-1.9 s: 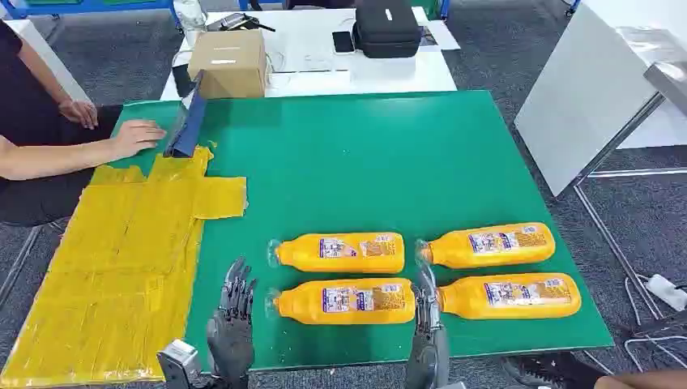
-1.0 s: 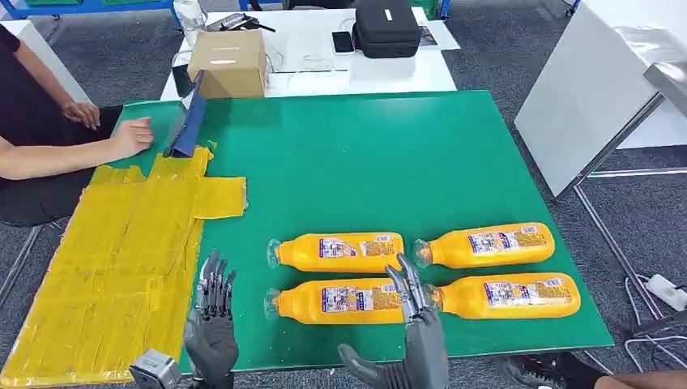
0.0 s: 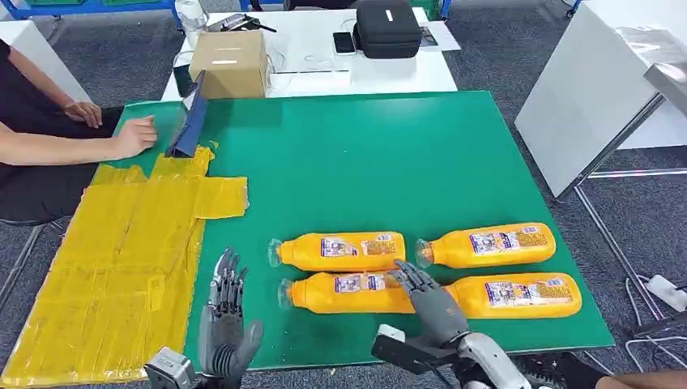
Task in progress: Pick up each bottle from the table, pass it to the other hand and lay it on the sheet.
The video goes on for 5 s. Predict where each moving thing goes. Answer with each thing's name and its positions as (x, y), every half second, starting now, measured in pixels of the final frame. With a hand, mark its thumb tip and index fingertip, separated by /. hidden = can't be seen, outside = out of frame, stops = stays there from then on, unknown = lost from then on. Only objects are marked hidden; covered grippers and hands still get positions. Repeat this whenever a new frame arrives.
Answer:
orange detergent bottle: (355, 293) (359, 293) (356, 293) (359, 293) (370, 286) (378, 287) (401, 298) (384, 295) (334, 279) (278, 280) (247, 281)
orange detergent bottle: (338, 253) (337, 252) (328, 248) (313, 246) (319, 244) (322, 245) (323, 243) (323, 241) (323, 241) (331, 242) (345, 255)
orange detergent bottle: (507, 297) (510, 297) (510, 297) (511, 297) (516, 297) (522, 298) (544, 300) (558, 302) stops
orange detergent bottle: (488, 246) (488, 246) (488, 246) (490, 246) (496, 246) (501, 246) (505, 246) stops
left robot hand: (257, 322)/(230, 248) (278, 320)/(232, 248) (282, 318)/(234, 246) (281, 318)/(235, 245) (280, 316)/(233, 247) (279, 314)/(232, 250) (278, 314)/(229, 250) (269, 314)/(219, 253) (254, 314)/(203, 256) (244, 311)/(196, 260) (240, 314)/(197, 263)
right robot hand: (381, 334)/(395, 261) (392, 318)/(399, 250) (375, 315)/(368, 252) (365, 316)/(356, 258) (379, 311)/(370, 262) (388, 313)/(380, 265) (411, 321)/(406, 276) (398, 322)/(396, 276) (354, 319)/(354, 263) (304, 325)/(305, 261) (273, 330)/(275, 264)
seated person's right hand: (152, 116)/(156, 129) (138, 122)/(142, 133) (94, 148)/(102, 153) (96, 149)/(104, 153) (101, 152)/(109, 155) (102, 153)/(110, 156) (102, 151)/(110, 155) (114, 147)/(125, 152) (133, 142)/(149, 149) (221, 221)/(247, 227) (248, 231)/(281, 242)

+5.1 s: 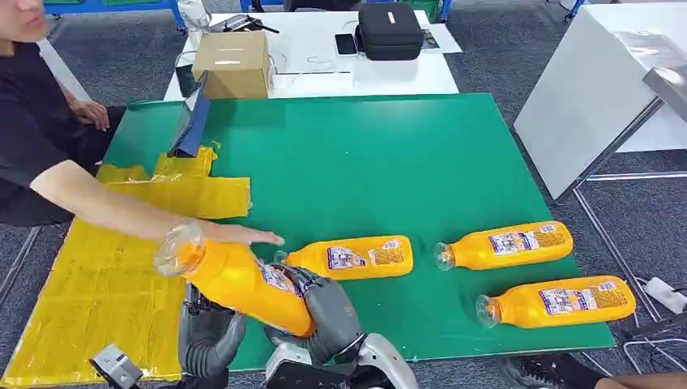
orange detergent bottle: (243, 282) (224, 299) (220, 304) (226, 303) (233, 292) (161, 280) (160, 286) (163, 263) (166, 267) (140, 266) (114, 266)
orange detergent bottle: (348, 258) (347, 255) (347, 255) (347, 255) (347, 255) (347, 255) (347, 255) (347, 255) (352, 265) (314, 241) (276, 216)
left robot hand: (239, 315)/(198, 263) (244, 317)/(201, 253) (248, 319)/(203, 255) (255, 319)/(207, 260) (264, 311)/(211, 268) (198, 293)/(188, 235) (194, 302)/(202, 244) (198, 297)/(199, 235) (232, 290)/(227, 221) (210, 290)/(213, 215) (188, 290)/(200, 208)
right robot hand: (268, 331)/(269, 264) (256, 342)/(251, 278) (254, 346)/(245, 280) (257, 347)/(248, 273) (279, 333)/(289, 240) (335, 269)/(339, 184) (349, 245)/(342, 183) (362, 253)/(348, 193) (395, 290)/(372, 242) (353, 281)/(344, 225) (310, 271)/(316, 208)
seated person's right hand: (249, 229)/(283, 241) (124, 161)/(137, 166) (97, 148)/(105, 153) (97, 148)/(105, 152) (98, 147)/(106, 152) (98, 147)/(106, 152) (98, 147)/(106, 152) (101, 146)/(111, 148) (99, 119)/(106, 126) (102, 166)/(103, 181) (106, 213)/(100, 236)

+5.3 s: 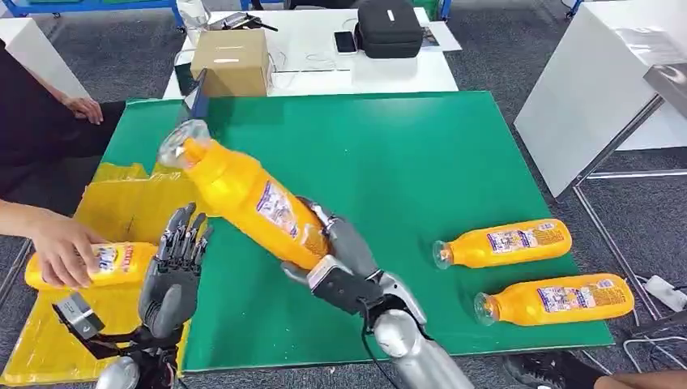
orange detergent bottle: (99, 265) (50, 225) (43, 164) (180, 50) (221, 66) (231, 69) stops
orange detergent bottle: (253, 201) (205, 242) (165, 275) (164, 280) (179, 286) (164, 278) (187, 287) (188, 254) (182, 263) (184, 271) (185, 280)
left robot hand: (175, 290)/(192, 204) (194, 298)/(192, 207) (208, 304)/(191, 211) (206, 306)/(193, 223) (218, 312)/(193, 244) (193, 301)/(181, 239) (201, 309)/(213, 257) (202, 293)/(193, 240) (187, 304)/(157, 244) (147, 294)/(147, 227) (123, 277)/(140, 213)
right robot hand: (284, 265)/(298, 198) (249, 300)/(253, 230) (219, 328)/(214, 256) (216, 330)/(210, 259) (224, 328)/(217, 257) (279, 286)/(289, 203) (334, 272)/(355, 188) (362, 290)/(376, 207) (435, 332)/(444, 247) (542, 334)/(549, 249) (623, 342)/(629, 251)
seated person's right hand: (108, 242)/(98, 269) outside outside (183, 53)/(206, 66) (222, 61)/(237, 68) (134, 37)/(151, 43) (99, 125)/(108, 133) (104, 140)/(114, 142) (105, 133)/(114, 132) (120, 167)/(131, 180) (180, 229)/(180, 259)
standing person's right hand: outside outside outside outside outside (597, 1)/(589, 8) (604, 18)/(596, 35) (676, 54)/(657, 78) (685, 75)/(674, 95) (685, 73)/(670, 94) (685, 71)/(668, 93)
standing person's left hand: outside outside outside outside outside (585, 1)/(576, 5) (593, 26)/(580, 38) (657, 67)/(637, 84) (672, 86)/(654, 98) stops

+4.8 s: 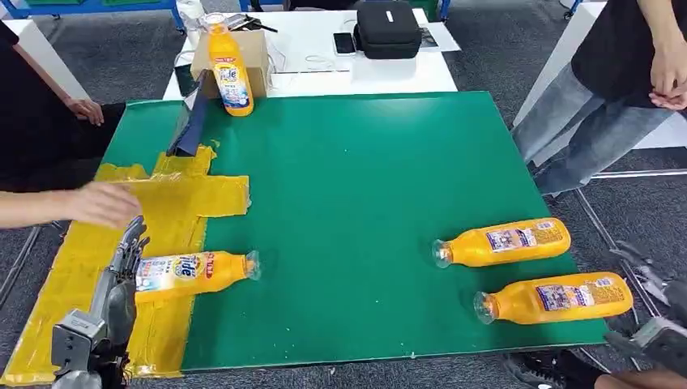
orange detergent bottle: (185, 275) (180, 279) (139, 279) (81, 276) (51, 268) (32, 234) (10, 182) (98, 121) (208, 94) (227, 89) (229, 87)
orange detergent bottle: (557, 300) (557, 300) (557, 300) (557, 300) (557, 300) (557, 300) (557, 300) (545, 297) (524, 293) (427, 248) (329, 206)
left robot hand: (123, 288)/(141, 217) (127, 268)/(145, 202) (132, 259)/(155, 192) (136, 255)/(158, 187) (142, 251)/(162, 184) (148, 247)/(169, 180) (153, 244)/(176, 176) (157, 242)/(181, 176) (162, 243)/(187, 176) (193, 239)/(214, 172) (231, 240)/(242, 171)
right robot hand: (606, 335)/(612, 249) (629, 325)/(628, 248) (620, 305)/(610, 235) (621, 312)/(607, 242) (618, 327)/(607, 260) (599, 331)/(585, 267) (577, 332)/(554, 267) (554, 326)/(532, 266) (528, 319)/(513, 266) (419, 279)/(429, 228) (324, 240)/(345, 192)
seated person's right hand: (129, 188)/(142, 208) (189, 244)/(189, 278) (154, 253)/(148, 289) (107, 251)/(89, 287) (76, 245)/(49, 286) outside outside (82, 107)/(87, 133) (215, 84)/(223, 100) (183, 101)/(191, 110) (106, 128)/(114, 128)

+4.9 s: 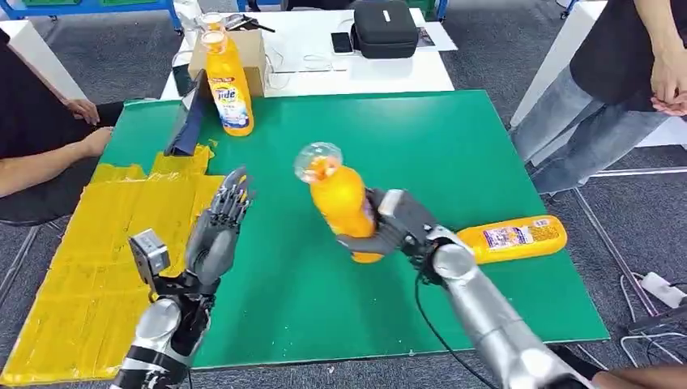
orange detergent bottle: (343, 205) (268, 218) (245, 235) (238, 245) (222, 248) (191, 253) (180, 272) (191, 270) (199, 249) (217, 252) (220, 249)
left robot hand: (223, 239)/(242, 169) (259, 250)/(243, 176) (261, 259)/(237, 186) (255, 264)/(232, 199) (242, 264)/(218, 204) (220, 266)/(190, 213) (210, 289)/(210, 235) (219, 298)/(223, 241) (236, 293)/(219, 226) (188, 270)/(201, 197) (178, 270)/(189, 185)
right robot hand: (337, 239)/(360, 191) (270, 258)/(286, 201) (252, 278)/(260, 215) (247, 286)/(253, 223) (296, 284)/(299, 222) (415, 279)/(411, 211) (540, 272)/(545, 192) (572, 252)/(576, 173) (573, 256)/(574, 184) (573, 275)/(560, 205) (561, 256)/(547, 195)
seated person's right hand: (105, 129)/(114, 130) (107, 123)/(116, 122) (106, 123)/(115, 123) (106, 125)/(115, 125) (108, 125)/(117, 123) (110, 127)/(119, 126) (107, 131)/(116, 130) (107, 123)/(117, 125) (105, 106)/(113, 115) (160, 181)/(169, 197) (223, 233)/(218, 259)

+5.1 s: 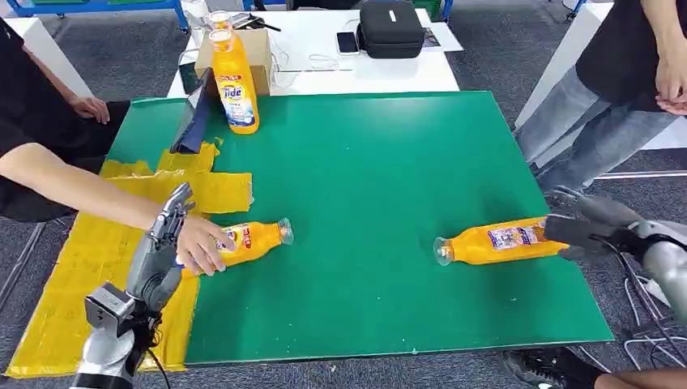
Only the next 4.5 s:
orange detergent bottle: (220, 248) (150, 255) hidden hidden hidden (187, 97) (216, 100) (227, 102) stops
orange detergent bottle: (506, 242) (506, 242) (504, 246) (502, 250) (500, 255) (361, 199) (286, 187) (218, 237) (222, 253) (243, 265)
left robot hand: (178, 271)/(188, 184) (211, 268)/(185, 176) (215, 262)/(186, 173) (218, 256)/(187, 170) (221, 250)/(189, 167) (215, 275)/(218, 197) (246, 275)/(229, 193) (250, 277)/(221, 188) (251, 288)/(227, 202) (276, 301)/(260, 227)
right robot hand: (559, 253)/(545, 192) (526, 253)/(510, 196) (527, 264)/(516, 212) (527, 275)/(522, 228) (528, 286)/(528, 244) (364, 255)/(390, 205) (287, 260)/(323, 205) (235, 313)/(260, 247) (233, 326)/(258, 262) (251, 326)/(271, 262)
seated person's right hand: (232, 239)/(224, 267) (150, 231)/(129, 271) outside outside outside (188, 95)/(206, 115) (201, 101)/(222, 112) (76, 70)/(103, 74) (99, 130)/(108, 136) (99, 141)/(108, 143)
standing person's right hand: (685, 80)/(674, 101) (685, 80)/(675, 101) (683, 78)/(669, 100) (679, 77)/(663, 100) (676, 75)/(657, 99) (683, 75)/(668, 98) stops
standing person's left hand: (674, 91)/(657, 103) (675, 91)/(659, 103) (670, 90)/(653, 102) (664, 88)/(648, 102) (659, 87)/(642, 101) (668, 87)/(652, 99) stops

